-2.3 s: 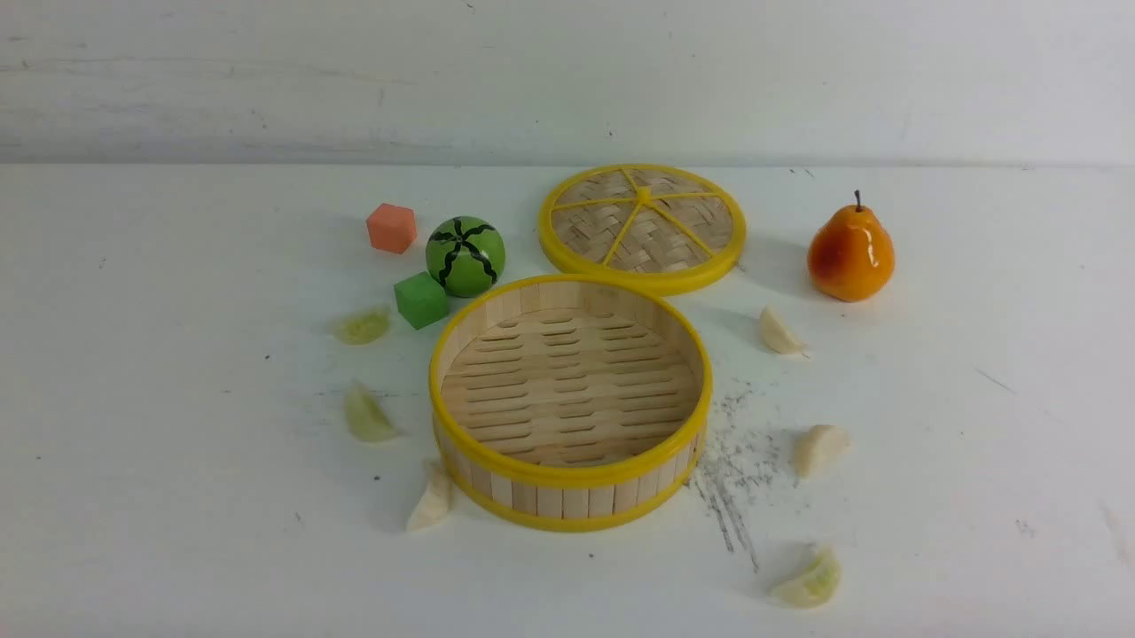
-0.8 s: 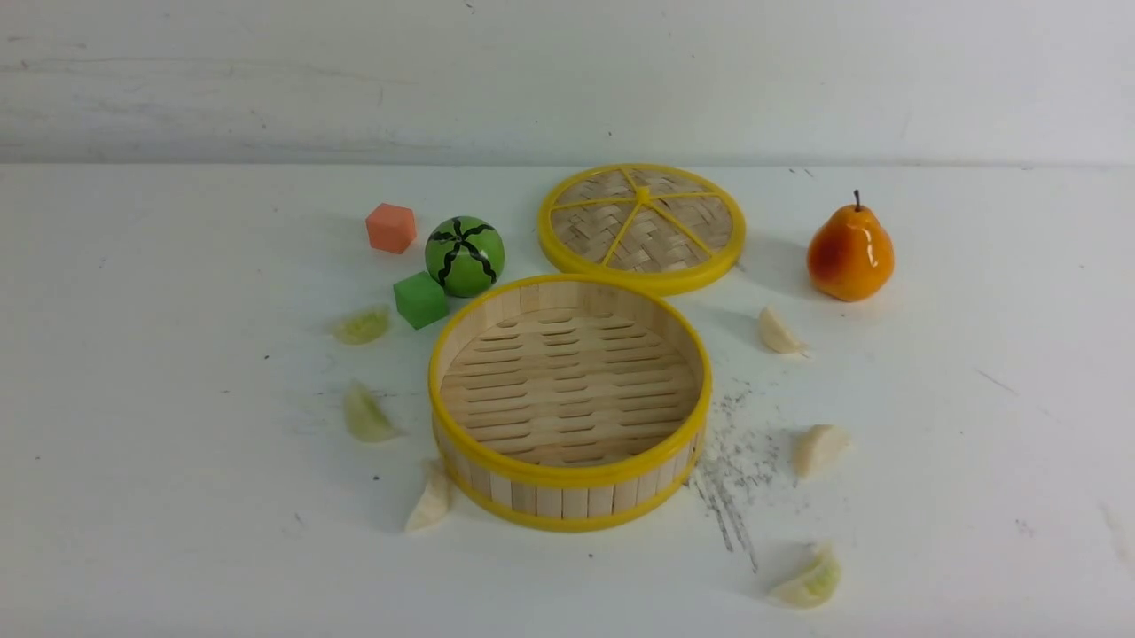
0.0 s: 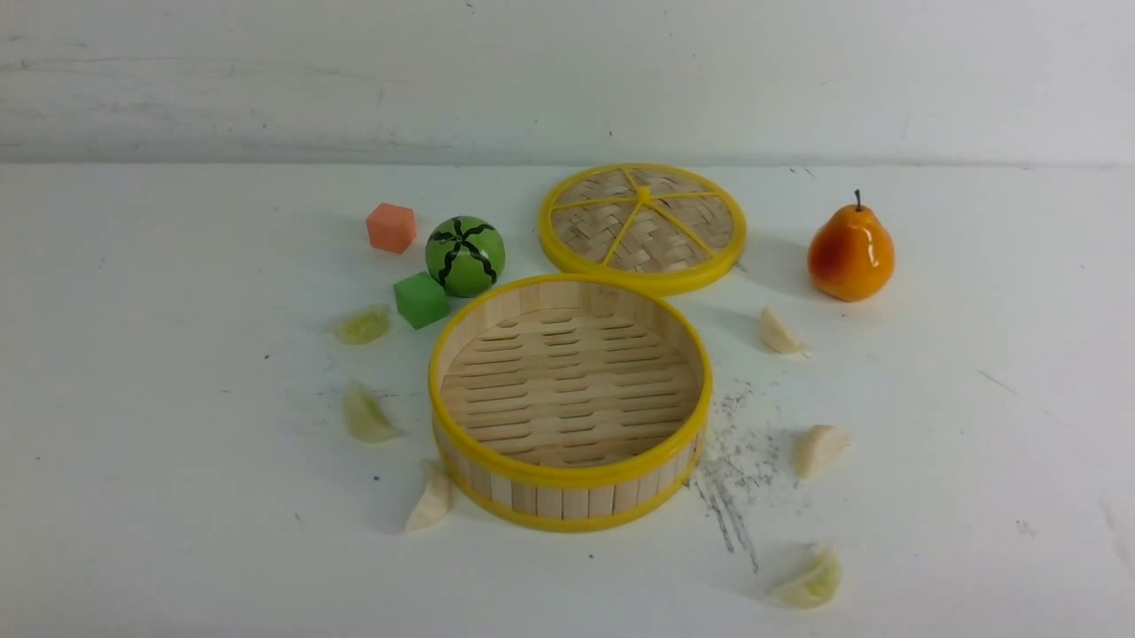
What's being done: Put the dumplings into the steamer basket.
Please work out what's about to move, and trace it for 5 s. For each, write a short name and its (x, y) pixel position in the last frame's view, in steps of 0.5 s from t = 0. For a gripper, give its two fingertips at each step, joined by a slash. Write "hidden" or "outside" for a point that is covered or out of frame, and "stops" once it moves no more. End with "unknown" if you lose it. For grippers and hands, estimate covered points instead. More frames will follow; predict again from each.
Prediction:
white dumpling: (431, 500) (431, 500) (431, 500) (431, 500) (431, 500) (431, 500) (431, 500) (422, 506) (409, 515) (427, 493) (492, 423)
robot's left gripper: outside outside outside outside (89, 243)/(107, 235) (456, 417)/(470, 414) (411, 467)/(452, 475) (421, 490)/(460, 500) (427, 502)/(454, 508) (387, 479)/(410, 486) (476, 309)/(500, 311)
robot's right gripper: outside outside outside outside outside (1098, 596)/(1101, 595) (1060, 595)/(1064, 594) (1055, 587)/(1061, 586) (1047, 583)/(1055, 582) (1035, 577)/(1044, 576) (1027, 573)/(1037, 572)

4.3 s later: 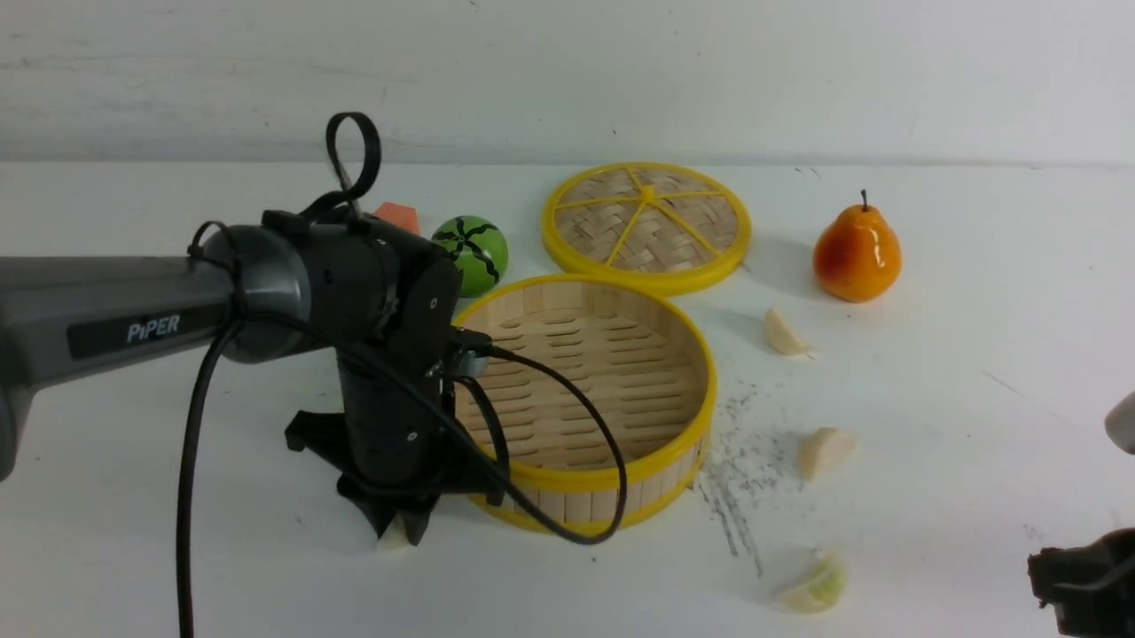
white dumpling: (401, 521) (466, 451) (531, 381) (533, 363) stops
green dumpling: hidden hidden (364, 326) (364, 326) (364, 326) (364, 326) (364, 326) (362, 327) (360, 319) (407, 279) (573, 339)
robot's left gripper: (403, 520)/(425, 526) (395, 339)/(420, 345) (560, 311)/(581, 313) (539, 360)/(558, 362) (536, 340)/(585, 343) (505, 193)/(561, 199) (317, 156)/(372, 161) (340, 299)/(380, 313) (359, 333)/(381, 337) (418, 216)/(442, 213) (618, 340)/(643, 338)
robot's right gripper: (1037, 578)/(1046, 577) (1033, 576)/(1043, 575) (1021, 575)/(1032, 574) (1016, 580)/(1030, 580) (1014, 579)/(1028, 578) (1013, 579)/(1029, 578) (1003, 579)/(1021, 578) (1002, 576)/(1021, 574) stops

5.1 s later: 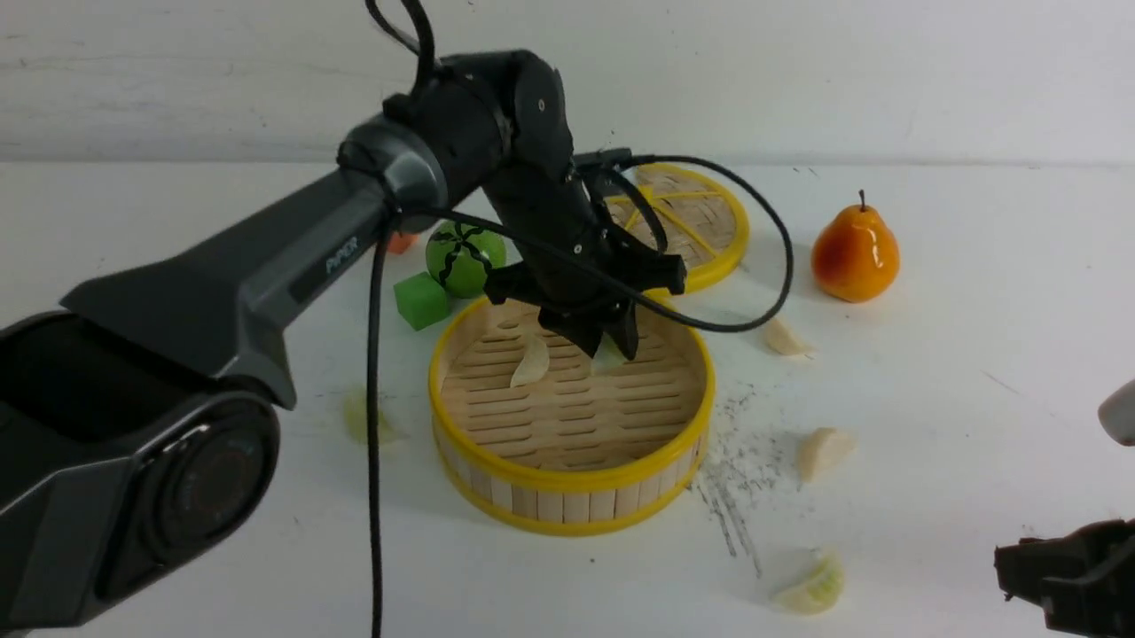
green dumpling: (369, 415) (369, 415) (369, 415) (369, 415) (368, 413) (365, 409) (365, 418) (371, 393) (375, 373) stops
robot's left gripper: (609, 353)/(634, 351) (583, 363)/(622, 358) (584, 261)/(637, 257) (318, 2)/(377, 8) (331, 398)/(331, 398) (356, 364)/(358, 364) (343, 358)/(345, 358) (341, 386)/(343, 386) (329, 349)/(332, 348) (359, 335)/(405, 320) (378, 365)/(409, 363)

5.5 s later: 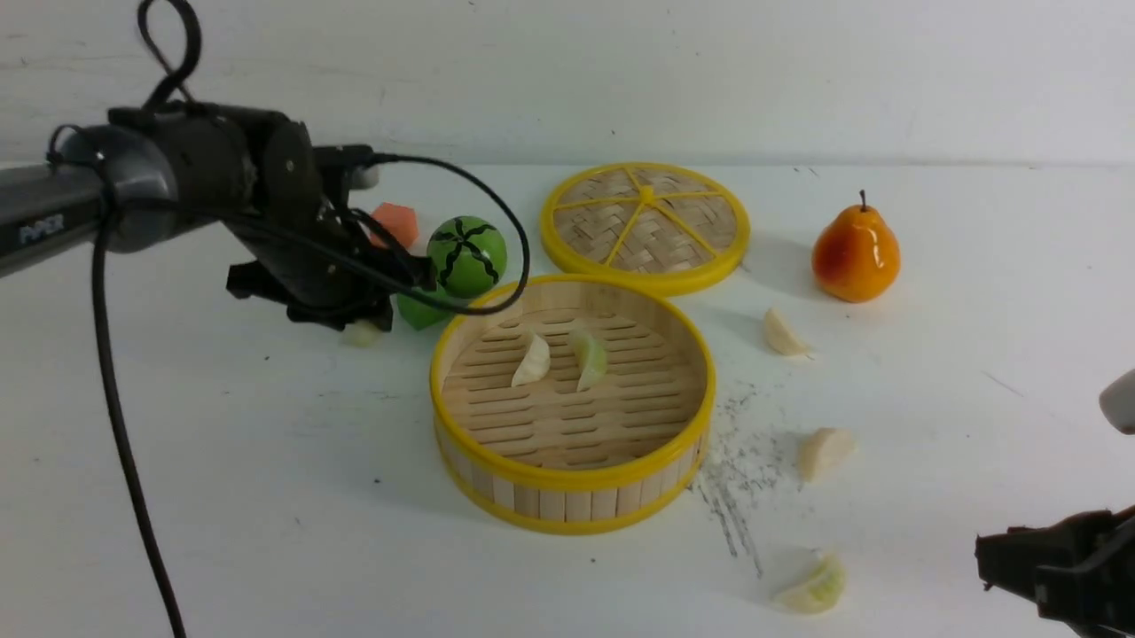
green dumpling: (362, 328) (481, 335) (601, 341) (654, 351) stops
white dumpling: (780, 333) (780, 333) (780, 333) (780, 333) (780, 333) (780, 333) (780, 333) (780, 333) (785, 337) (793, 309) (573, 374)
robot's left gripper: (363, 310)/(393, 308) (547, 273)/(576, 263) (656, 295)/(683, 283) (647, 335)/(685, 320) (647, 286)/(692, 271) (634, 64)/(635, 64) (189, 50)/(189, 50) outside outside outside outside
robot's right gripper: (980, 559)/(1011, 555) (958, 577)/(988, 576) (949, 578)/(979, 578) (948, 578)/(979, 578) (948, 578)/(979, 577) (943, 566)/(974, 564) (867, 439)/(903, 431) (765, 328)/(812, 312) (764, 350)/(798, 339) (779, 327)/(806, 320) (551, 345)/(581, 344)

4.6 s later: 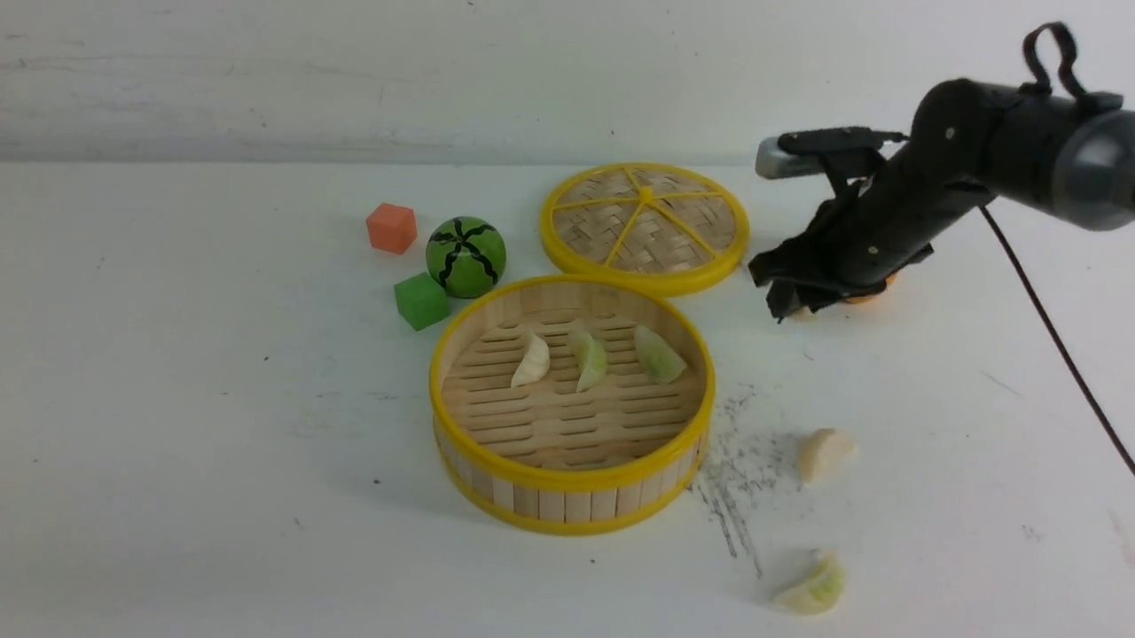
white dumpling: (794, 301) (518, 392) (513, 424) (504, 421) stops
white dumpling: (823, 452) (823, 452) (823, 452) (823, 452) (823, 452) (814, 453) (832, 413) (814, 347) (605, 418) (591, 421) (581, 425)
robot's left gripper: outside outside outside outside outside outside outside outside outside/(2, 511) outside outside
robot's right gripper: (776, 308)/(804, 304) (490, 396)/(520, 393) (487, 441)/(518, 437) (484, 386)/(537, 382) (799, 298)/(864, 293) (776, 457)/(836, 464) (790, 448)/(820, 448) (794, 329)/(829, 328) (567, 401)/(602, 393) (541, 399)/(572, 391) (555, 418)/(585, 415)

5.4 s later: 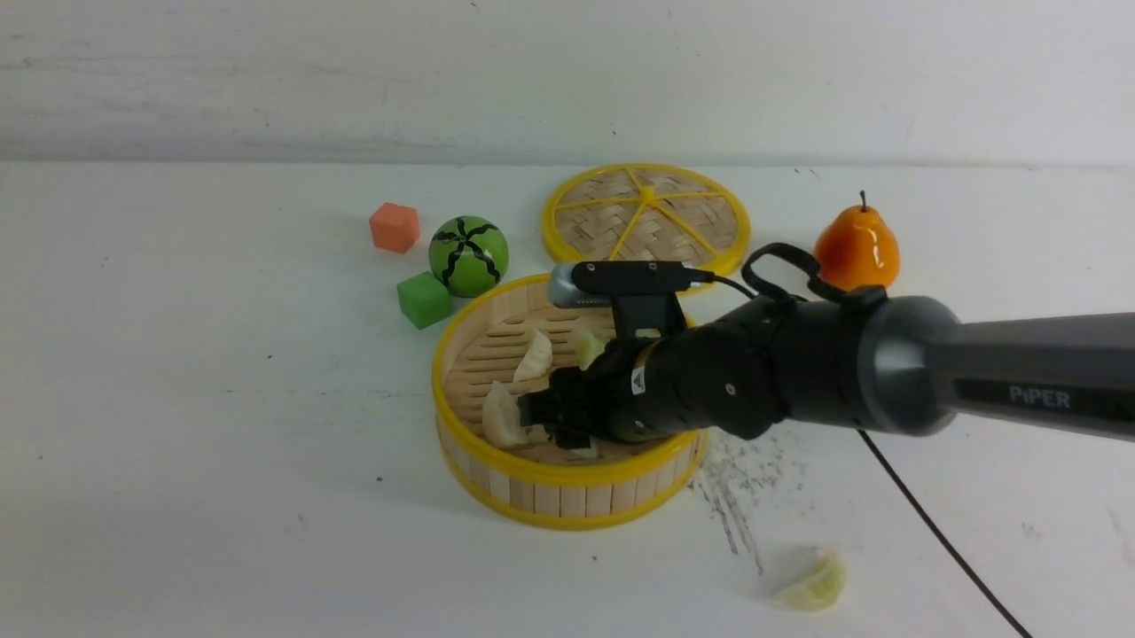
green dumpling: (812, 581) (812, 581) (812, 581) (828, 574) (734, 442) (656, 384) (645, 418) stops
robot's right gripper: (544, 421)/(598, 416) (738, 350)/(809, 323) (788, 567)/(855, 574) (799, 571)/(830, 573) (711, 381)/(740, 378) (611, 372)/(634, 364) (620, 386)/(663, 365) outside outside outside outside

